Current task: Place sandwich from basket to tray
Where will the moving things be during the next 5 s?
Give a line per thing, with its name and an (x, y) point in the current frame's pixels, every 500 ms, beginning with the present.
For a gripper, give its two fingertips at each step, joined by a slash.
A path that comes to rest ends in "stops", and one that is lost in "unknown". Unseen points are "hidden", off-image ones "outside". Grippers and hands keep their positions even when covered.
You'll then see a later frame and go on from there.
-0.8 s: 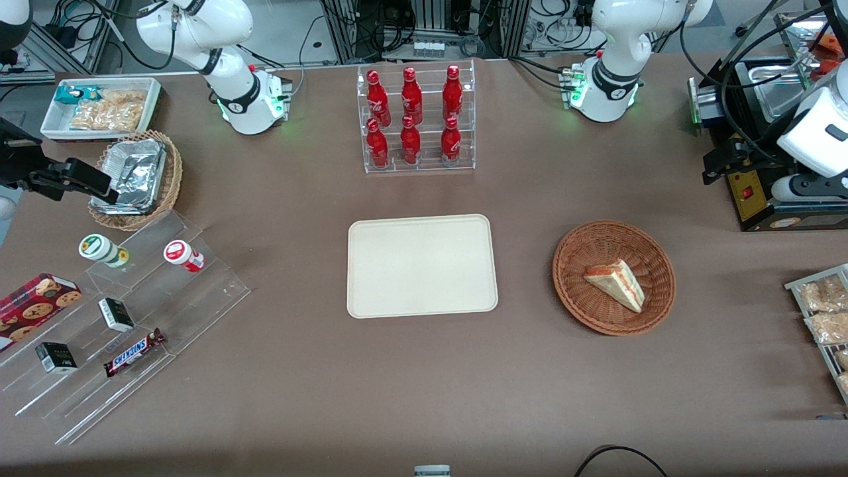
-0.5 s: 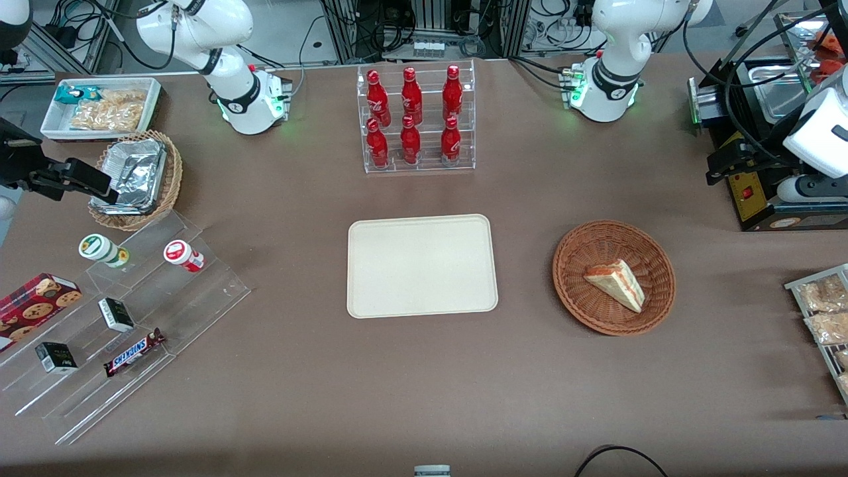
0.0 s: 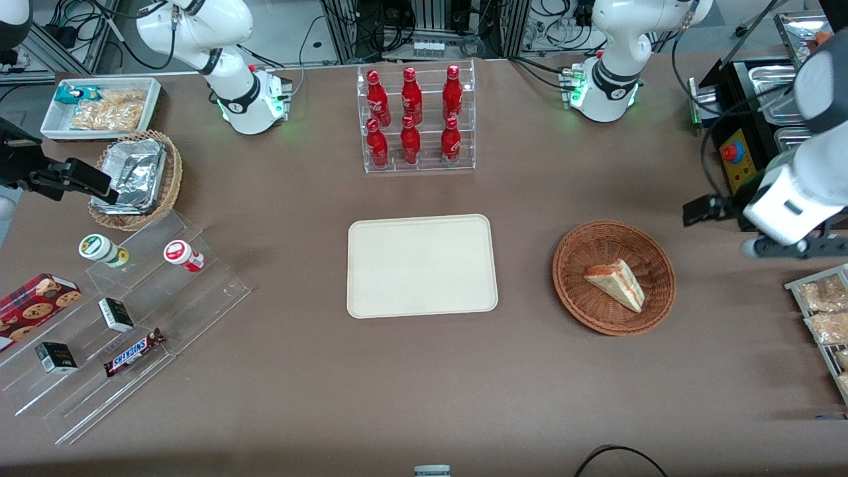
triangular sandwich: (616, 284) (616, 284) (616, 284) (616, 284) (616, 284) (616, 284) (618, 280) (558, 272) (472, 266) (437, 265) (431, 265)
gripper: (688, 220)/(738, 219) (637, 263)/(677, 251) (622, 270)/(655, 252) (614, 276)/(642, 254) (609, 287)/(630, 261) (607, 284)/(621, 266) (627, 275)/(634, 266) (550, 254)/(556, 250) (452, 246)/(458, 245) (429, 249)/(435, 248) (427, 249)/(436, 249)

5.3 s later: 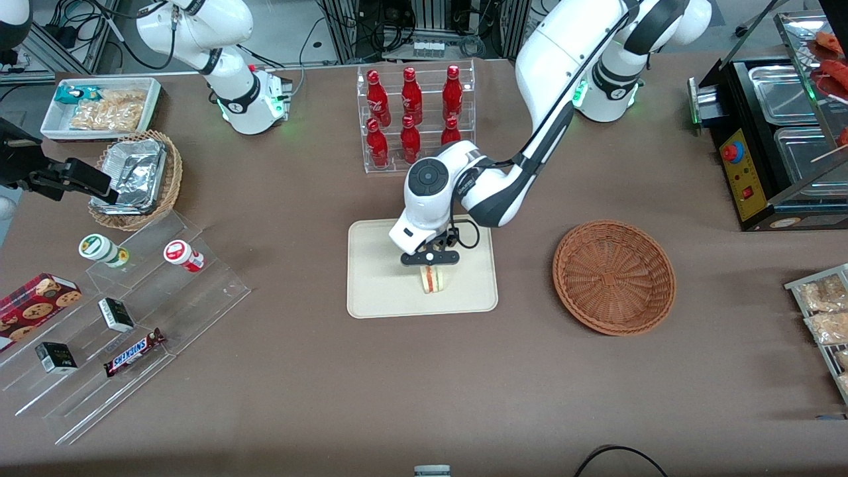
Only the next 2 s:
gripper: (417, 251)/(439, 250) (445, 238)/(485, 228) (575, 226)/(618, 204) (671, 201)/(721, 189) (703, 188)/(757, 182)

